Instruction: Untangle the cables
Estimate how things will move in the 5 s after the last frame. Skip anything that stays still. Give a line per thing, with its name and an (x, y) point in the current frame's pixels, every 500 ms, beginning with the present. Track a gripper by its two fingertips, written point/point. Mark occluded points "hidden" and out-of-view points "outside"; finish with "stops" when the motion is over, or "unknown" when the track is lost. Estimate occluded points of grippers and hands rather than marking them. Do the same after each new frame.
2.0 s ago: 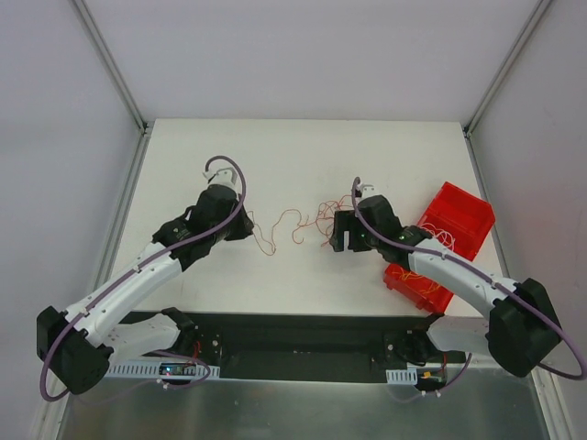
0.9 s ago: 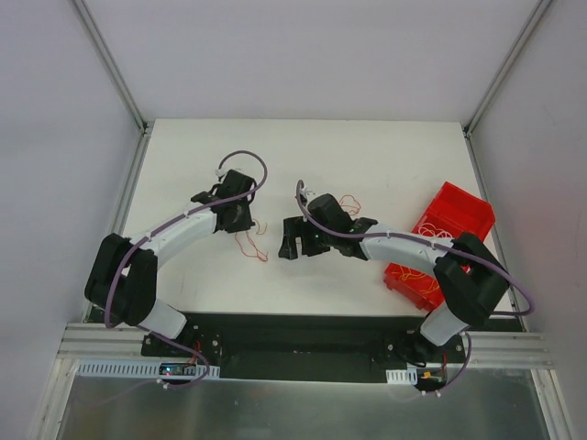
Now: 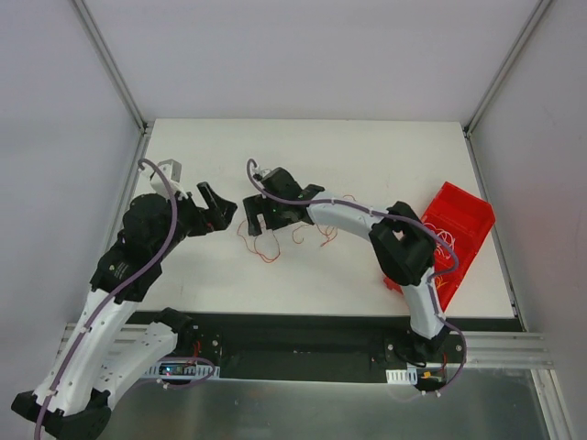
thin orange cable: (259, 242) (256, 245) (258, 249) hidden hidden hidden hidden hidden hidden (461, 211) (461, 211)
robot's left gripper: (206, 209)/(236, 204) (202, 214)/(232, 212) (184, 207)/(216, 208) (192, 196)/(226, 198) (216, 184)/(248, 192) (234, 205)/(265, 217) (232, 207)/(263, 224) (229, 205)/(261, 222) (231, 208)/(262, 222) (274, 233)/(291, 238) (306, 210)/(324, 216)
robot's right gripper: (251, 233)/(275, 225) (235, 249)/(260, 234) (254, 246)/(257, 244) (303, 212)/(303, 212) (444, 184)/(444, 184) (471, 210)/(471, 210) (470, 209)/(470, 209) (464, 210)/(470, 206) (429, 198)/(462, 183) (362, 245)/(394, 240) (378, 251)/(410, 246)

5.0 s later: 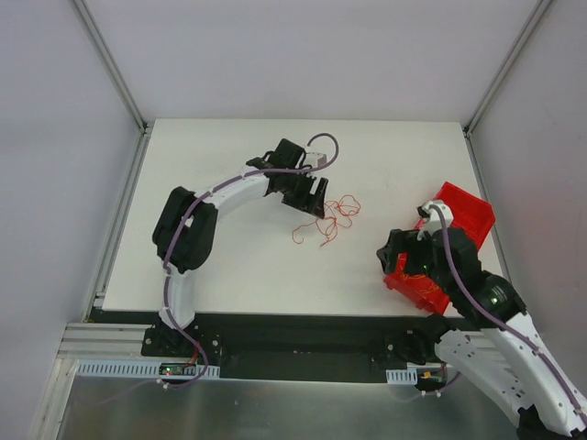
thin orange cable: (326, 219) (327, 224) (317, 250) (307, 264) (303, 236) (278, 203) (269, 211) (262, 172) (247, 195) (278, 212) (266, 229)
thin orange cable: (338, 214) (338, 214) (324, 255) (312, 280) (305, 267) (296, 265) (290, 280) (301, 257) (315, 246) stops
robot's left gripper: (307, 210)/(324, 216) (317, 233)/(318, 233) (316, 229)/(317, 229) (317, 236)/(317, 236) (305, 203)/(306, 204) (254, 165)/(255, 167) (274, 159)/(275, 160) (239, 124)/(239, 125) (233, 105)/(234, 106) (266, 189)/(267, 190) (245, 208)/(246, 208)
robot's right gripper: (380, 251)/(411, 247) (394, 252)/(427, 247) (348, 247)/(376, 247) (310, 236)/(328, 239) (313, 255)/(334, 253) (331, 252)/(355, 254) (281, 265)/(299, 253) (298, 233)/(300, 234) (326, 232)/(329, 233) (341, 236)/(361, 236) (321, 250)/(341, 246)

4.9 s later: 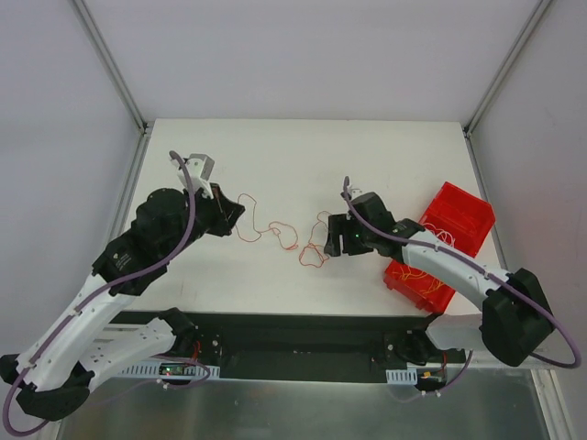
thin orange cable: (266, 226) (268, 249) (269, 249) (267, 249) (266, 248) (264, 250) (275, 241) (356, 206) (487, 156) (489, 192) (482, 199)
thin orange cable: (316, 244) (316, 244) (316, 244) (316, 244) (316, 244) (316, 244) (317, 243) (332, 234) (353, 228) (359, 227) (359, 227)
robot's left gripper: (244, 206)/(245, 206) (271, 232)/(272, 232) (266, 242)/(277, 241) (219, 211)/(244, 211) (180, 201)/(212, 203) (185, 209)/(216, 212) stops
robot's right gripper: (326, 250)/(346, 247) (309, 248)/(328, 246) (300, 245)/(319, 244) (262, 244)/(288, 241) (263, 255)/(287, 241) (278, 250)/(278, 250) (295, 236)/(295, 236) (404, 186)/(404, 186) (530, 122)/(530, 122) (527, 141)/(527, 141) (515, 151)/(515, 151)

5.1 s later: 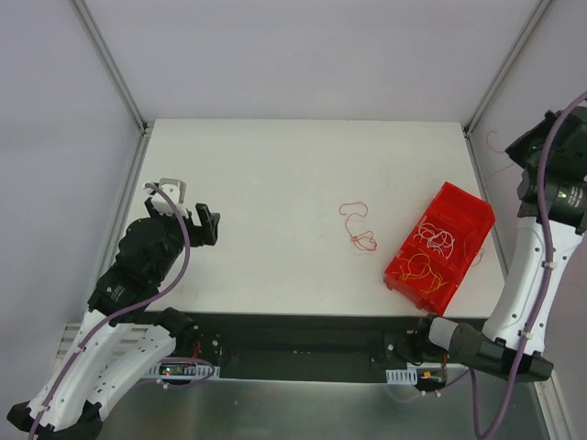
thin orange cable: (482, 199) (484, 143) (490, 146) (488, 153) (475, 183) (466, 196) (458, 200) (455, 214) (455, 209) (459, 195) (460, 200)
robot's right gripper: (523, 140)/(523, 140) (541, 99)/(541, 99) (531, 112)/(531, 112) (552, 96)/(552, 96) (511, 145)/(511, 145) (476, 207)/(476, 207) (453, 207)/(453, 207) (448, 213)/(448, 213) (448, 214)/(448, 214) (458, 173)/(458, 173) (452, 179)/(452, 179)

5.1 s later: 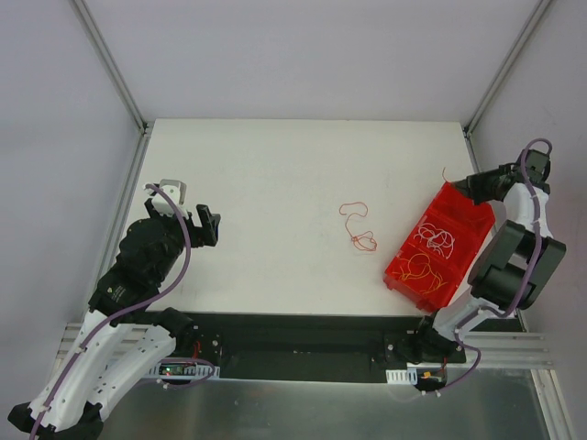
thin orange cable: (359, 227) (359, 227) (359, 227) (359, 227) (359, 227) (350, 230) (304, 252) (302, 266) (303, 269) (299, 263) (292, 253)
robot's left gripper: (188, 210)/(219, 214) (188, 210)/(220, 214) (192, 211)/(223, 215) (194, 211)/(227, 216) (196, 212)/(229, 217) (196, 212)/(230, 217) (219, 219)/(248, 227) (253, 235)/(273, 237) (283, 249)/(301, 251) (296, 247)/(297, 247) (283, 232)/(284, 232)
robot's right gripper: (453, 184)/(453, 184) (465, 217)/(465, 217) (465, 190)/(483, 204) (417, 210)/(443, 222) (351, 234)/(380, 228) (350, 245)/(364, 241) (306, 263)/(317, 258) (302, 276)/(314, 274) (309, 274)/(323, 271) (316, 286)/(330, 283) (326, 279)/(326, 279)

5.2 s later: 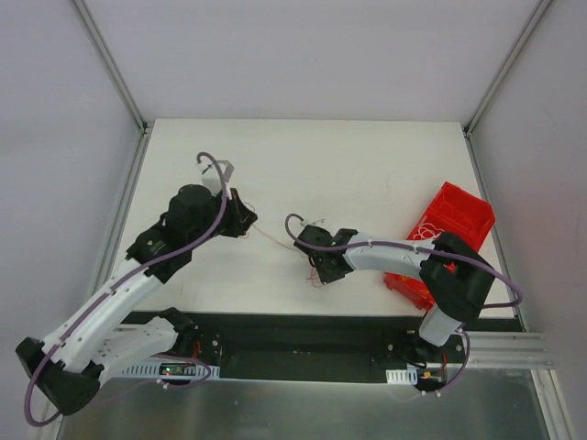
thin orange cable: (290, 250) (243, 240) (252, 256) (266, 264) (262, 265) (266, 264) (334, 219) hidden (458, 211) stops
robot's left gripper: (255, 215)/(256, 215) (245, 213)/(246, 213) (276, 235)/(277, 235) (227, 224)/(252, 222) (166, 191)/(201, 192) (164, 203)/(197, 204) (171, 201)/(203, 204) (183, 201)/(219, 208) (185, 202)/(222, 211) stops
robot's right gripper: (331, 278)/(331, 278) (341, 269)/(343, 269) (336, 267)/(347, 265) (294, 265)/(315, 258) (249, 258)/(273, 259) (261, 260)/(261, 260) (335, 211)/(335, 211) (464, 193)/(464, 193) (470, 204)/(470, 204) (459, 201)/(459, 201) (443, 198)/(471, 207)

